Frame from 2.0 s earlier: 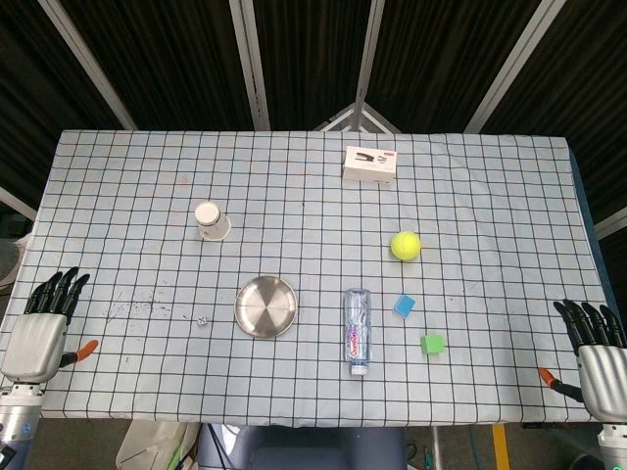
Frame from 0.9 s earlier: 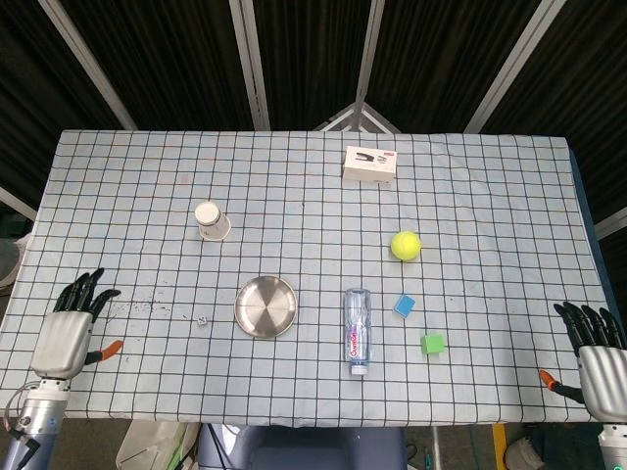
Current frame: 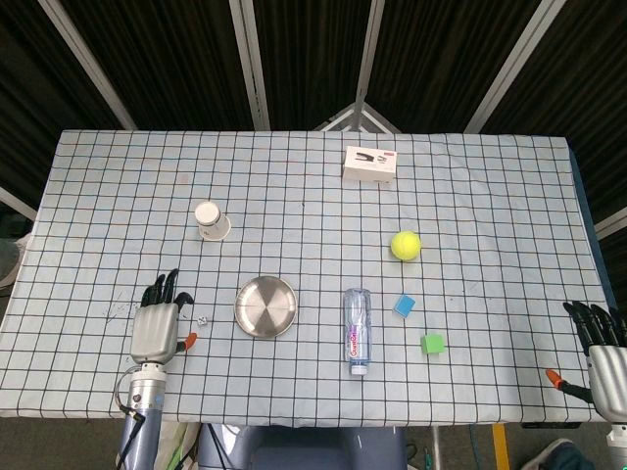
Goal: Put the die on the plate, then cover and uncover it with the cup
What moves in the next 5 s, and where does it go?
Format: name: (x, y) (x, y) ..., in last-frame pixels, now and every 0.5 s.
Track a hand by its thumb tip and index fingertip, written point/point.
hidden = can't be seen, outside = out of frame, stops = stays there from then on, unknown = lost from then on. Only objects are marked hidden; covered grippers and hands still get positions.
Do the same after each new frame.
small white die: (202, 321) (202, 321) (202, 321) (202, 321) (202, 321) (202, 321) (203, 320) (204, 318) (228, 307) (251, 307) (263, 304)
left robot hand: (195, 334)/(193, 302) (198, 333)/(195, 301) (199, 331)/(197, 300) (202, 329)/(200, 305) (203, 329)/(201, 309) (204, 325)/(203, 313) (204, 326)/(203, 315) (205, 324)/(204, 313) (228, 313)/(229, 302) (251, 312)/(252, 301) (263, 317)/(269, 287)

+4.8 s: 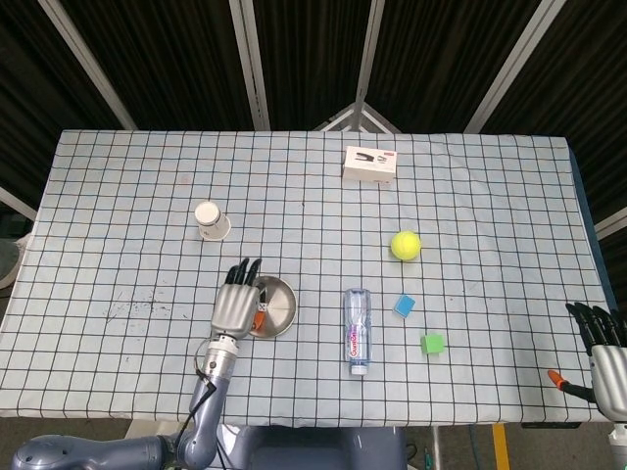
white paper cup: (212, 221) (212, 221) (212, 221) (212, 221) (212, 221) (212, 221) (212, 221) (212, 220) (218, 218) (242, 254) (261, 291)
left robot hand: (262, 312)/(264, 302) (265, 323)/(276, 265) (231, 281)/(238, 222) (206, 252)/(215, 199) (206, 238)/(212, 191) (213, 235)/(217, 192) (216, 235)/(221, 200) (216, 231)/(220, 202) (219, 227)/(222, 201) (241, 261)/(248, 236) (260, 298)/(271, 272)
right robot hand: (549, 371)/(566, 305) (550, 371)/(567, 305) (548, 371)/(566, 305) (552, 372)/(569, 305) (557, 371)/(576, 305) (559, 371)/(578, 306) (558, 372)/(577, 306) (557, 372)/(577, 306) (557, 372)/(576, 306) (556, 371)/(577, 305) (559, 370)/(581, 304)

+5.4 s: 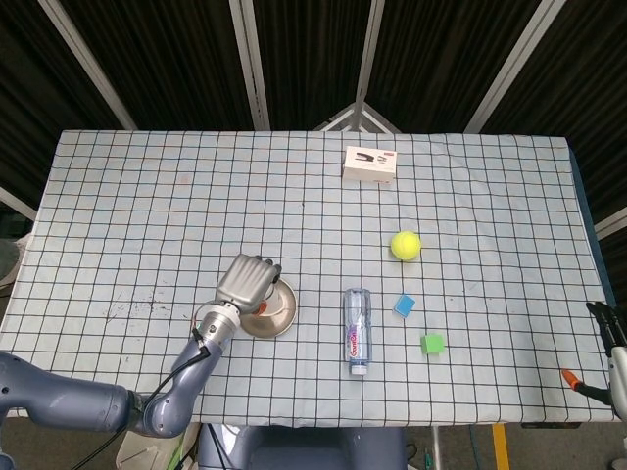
white paper cup: (265, 296) (270, 298) (273, 304) (276, 311) (275, 314) (267, 303) (263, 292) (269, 297) (276, 310) (264, 301) (259, 289)
left robot hand: (265, 304)/(276, 278) (271, 308)/(283, 284) (275, 317)/(287, 294) (279, 326)/(289, 303) (279, 329)/(289, 306) (270, 316)/(280, 294) (265, 303)/(277, 281) (273, 309)/(282, 288) (281, 324)/(289, 303) (268, 316)/(277, 295) (262, 303)/(271, 281)

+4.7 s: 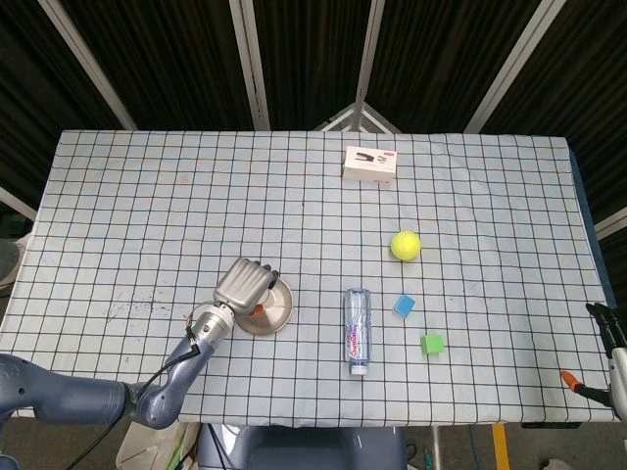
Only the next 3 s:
white paper cup: (258, 293) (260, 286) (224, 260) (208, 245) (207, 253) (197, 258) (194, 258)
left robot hand: (262, 307)/(271, 286) (262, 300)/(270, 278) (227, 272)/(230, 251) (211, 256)/(213, 233) (211, 262)/(211, 241) (202, 267)/(202, 246) (198, 278)/(205, 227)

